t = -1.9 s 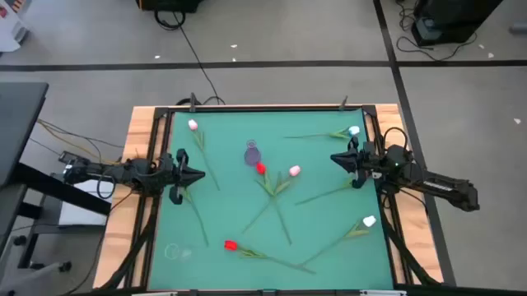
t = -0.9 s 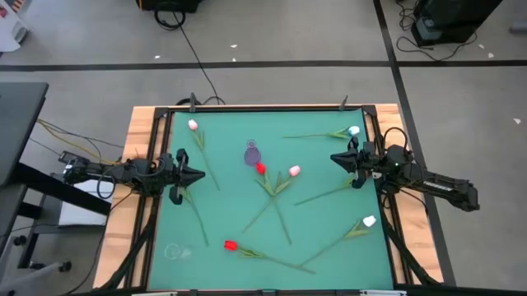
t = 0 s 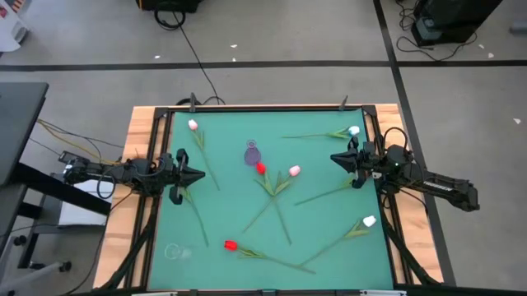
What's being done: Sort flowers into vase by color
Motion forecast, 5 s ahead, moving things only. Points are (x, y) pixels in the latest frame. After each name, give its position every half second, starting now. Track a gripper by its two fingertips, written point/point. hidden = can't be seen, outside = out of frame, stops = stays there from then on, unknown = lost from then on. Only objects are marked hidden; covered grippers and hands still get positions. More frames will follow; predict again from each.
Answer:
robot's left gripper: (205, 174)/(204, 176) (205, 174)/(204, 176) (205, 174)/(204, 176) (204, 169)/(204, 171) (196, 156)/(195, 157) (201, 153)/(201, 154) (215, 171)/(215, 172) (217, 179)/(218, 180) stops
robot's right gripper: (331, 157)/(331, 156) (331, 157)/(331, 156) (331, 157)/(331, 156) (333, 153)/(333, 151) (335, 135)/(335, 135) (326, 131)/(325, 132) (295, 160)/(296, 161) (281, 182)/(286, 182) (263, 185)/(270, 181) (265, 189)/(271, 185) (267, 186)/(268, 185)

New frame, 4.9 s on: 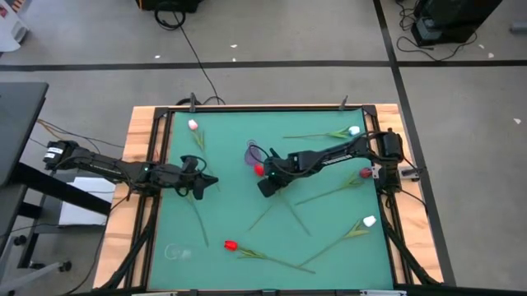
red tulip: (278, 195) (276, 179) (267, 159) (261, 131) (256, 112) (249, 118) (242, 128) (238, 132) stops
robot's left gripper: (218, 180)/(219, 180) (222, 173)/(222, 176) (221, 161)/(222, 169) (215, 156)/(215, 165) stops
robot's right gripper: (268, 187)/(269, 187) (268, 169)/(269, 168) (262, 144)/(262, 144) (256, 118)/(256, 118) (258, 101)/(258, 100) (249, 107)/(249, 107) (239, 126)/(241, 121) (263, 131)/(270, 126) (281, 178)/(286, 170) (260, 228)/(262, 217) (262, 267)/(262, 255)

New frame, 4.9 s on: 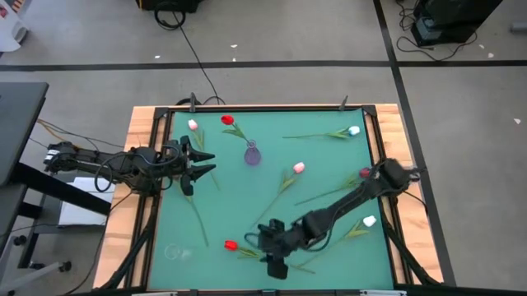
red tulip: (262, 257) (262, 255) (262, 254) (259, 238) (255, 173) (227, 106) (239, 101) (242, 106) (243, 116) (245, 127) (245, 127)
robot's right gripper: (261, 263)/(261, 251) (258, 267)/(258, 255) (261, 257)/(261, 253) (256, 241)/(256, 241) (255, 168)/(255, 168) (228, 108)/(228, 108) (241, 99)/(241, 99) (241, 106)/(241, 106) (237, 119)/(242, 112) (258, 116)/(269, 108) (285, 136)/(296, 135)

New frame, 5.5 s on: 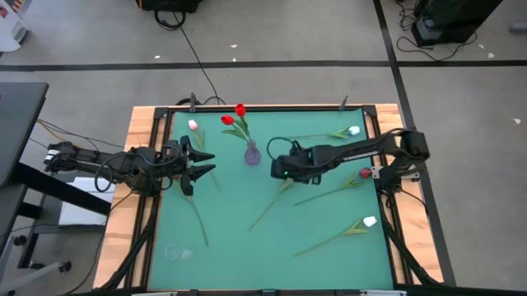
pink tulip: (281, 191) (282, 189) (284, 188) (278, 168) (271, 144) (263, 119) (257, 121) (247, 131) stops
robot's left gripper: (215, 156)/(215, 165) (215, 156)/(215, 165) (215, 156)/(215, 165) (215, 156)/(215, 165) (215, 156)/(215, 165) (215, 156)/(215, 165) (215, 156)/(215, 165) (215, 156)/(215, 165) (214, 154)/(214, 162) (213, 148)/(214, 153) (197, 153)/(201, 152)
robot's right gripper: (282, 176)/(293, 179) (280, 182)/(289, 186) (285, 179)/(286, 179) (286, 150)/(287, 150) (260, 122)/(261, 121) (261, 111)/(261, 111) (253, 115)/(253, 115) (251, 126)/(255, 118) (264, 117)/(269, 106) (272, 115)/(279, 106) (279, 115)/(288, 107)

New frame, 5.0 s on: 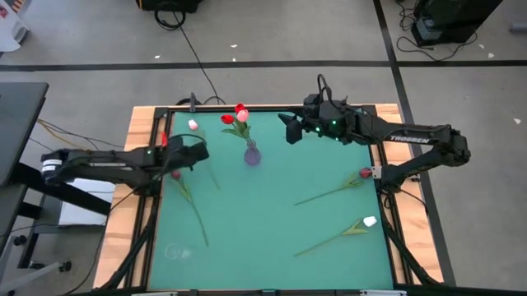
pink tulip: (203, 150) (203, 150) (203, 150) (203, 148) (200, 146) (193, 145) (219, 142) (247, 140) (250, 139) stops
robot's left gripper: (197, 153)/(201, 152) (197, 147)/(205, 146) (200, 148)/(207, 146) (204, 148)/(204, 148) (199, 146)/(200, 146) (197, 150)/(196, 150) (224, 147)/(224, 147) (252, 148)/(252, 149) (253, 143)/(253, 144) (256, 143)/(256, 144) (250, 139)/(251, 147)
robot's right gripper: (279, 115)/(288, 107) (281, 117)/(290, 110) (283, 118)/(292, 111) (284, 117)/(292, 111) (280, 126)/(287, 121) (275, 151)/(278, 145) (260, 159)/(261, 147) (250, 157)/(251, 145) (252, 155)/(251, 147) (252, 152)/(251, 145) (252, 145)/(252, 145)

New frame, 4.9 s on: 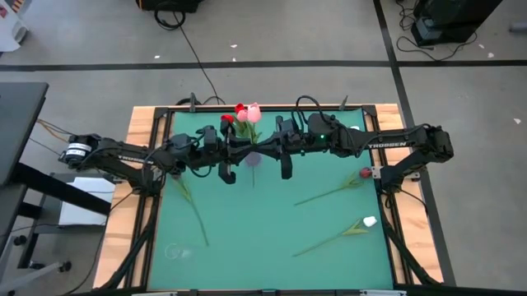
pink tulip: (253, 138) (254, 130) (251, 120) (249, 123) (252, 124) (256, 125) stops
robot's left gripper: (255, 140)/(255, 145) (220, 146)/(221, 158) (213, 152)/(214, 161) (213, 152)/(214, 161) (207, 136)/(210, 142) (207, 137)/(211, 143) (214, 153)/(215, 161) (214, 153)/(215, 161) (214, 153)/(214, 159) (213, 159)/(215, 165) (212, 162)/(214, 167)
robot's right gripper: (252, 149)/(252, 148) (256, 133)/(256, 133) (249, 120)/(249, 119) (248, 125)/(248, 124) (251, 133)/(255, 124) (253, 134)/(257, 122) (279, 138)/(279, 123) (288, 153)/(293, 145) (285, 195)/(294, 192) (308, 205)/(320, 208) (338, 183)/(349, 188)

